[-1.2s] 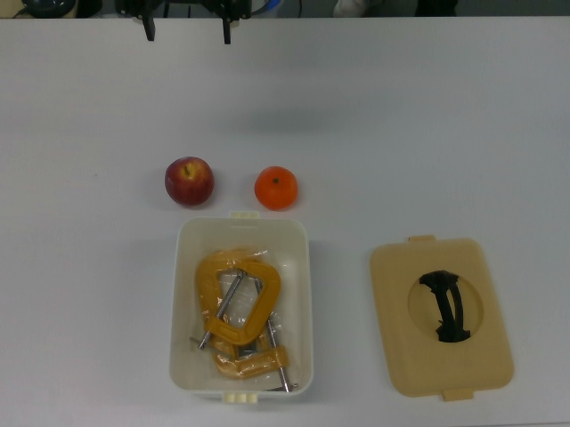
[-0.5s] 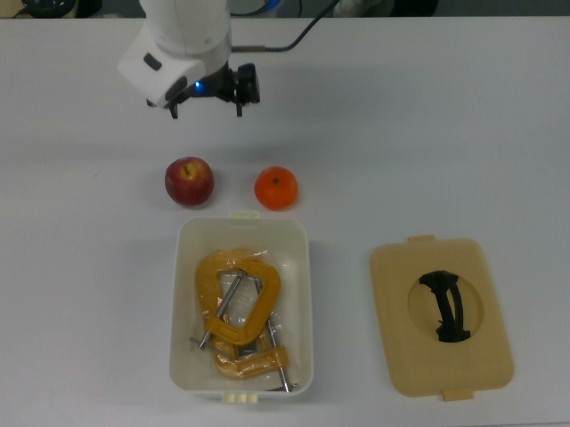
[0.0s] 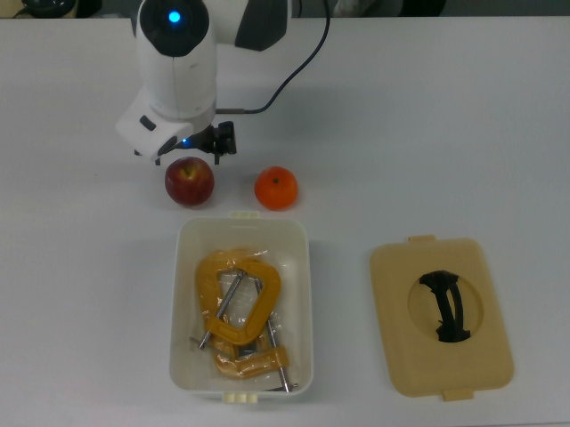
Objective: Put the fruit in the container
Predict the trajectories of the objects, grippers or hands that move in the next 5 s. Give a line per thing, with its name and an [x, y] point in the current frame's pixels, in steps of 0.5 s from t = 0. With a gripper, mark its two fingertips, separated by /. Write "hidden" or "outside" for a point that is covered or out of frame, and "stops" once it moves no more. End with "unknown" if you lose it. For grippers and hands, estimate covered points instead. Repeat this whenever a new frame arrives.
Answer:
red apple: [190, 181] [186, 181] [174, 174] [182, 190] [217, 242] [227, 273] [215, 271] stops
orange: [276, 188] [276, 188] [276, 188] [276, 188] [276, 188] [276, 188] [276, 188] [276, 188] [275, 188] [269, 188] [255, 186]
gripper: [162, 160]/[216, 160] [156, 175]/[208, 174] [157, 184]/[205, 184] [129, 159]/[187, 166] [203, 261]/[261, 265] [203, 253]/[266, 258] [215, 186]/[272, 180] [248, 179]/[298, 167] [247, 183]/[294, 171] [253, 195]/[292, 185] [224, 178]/[271, 171]

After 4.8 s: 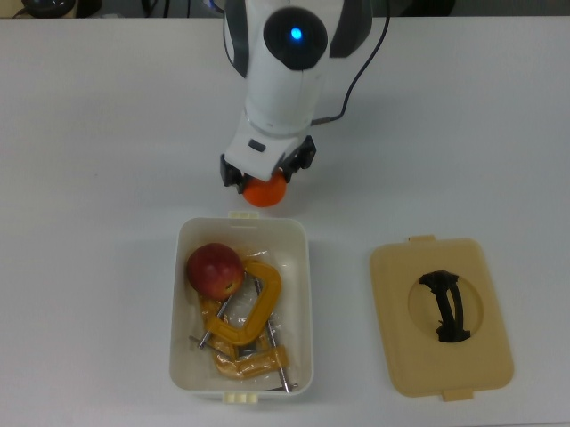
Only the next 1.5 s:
orange: [264, 185] [240, 189] [248, 275] [262, 355]
gripper: [244, 190]/[285, 181] [213, 190]/[266, 187] [223, 270]/[276, 276] [205, 236]/[266, 246]

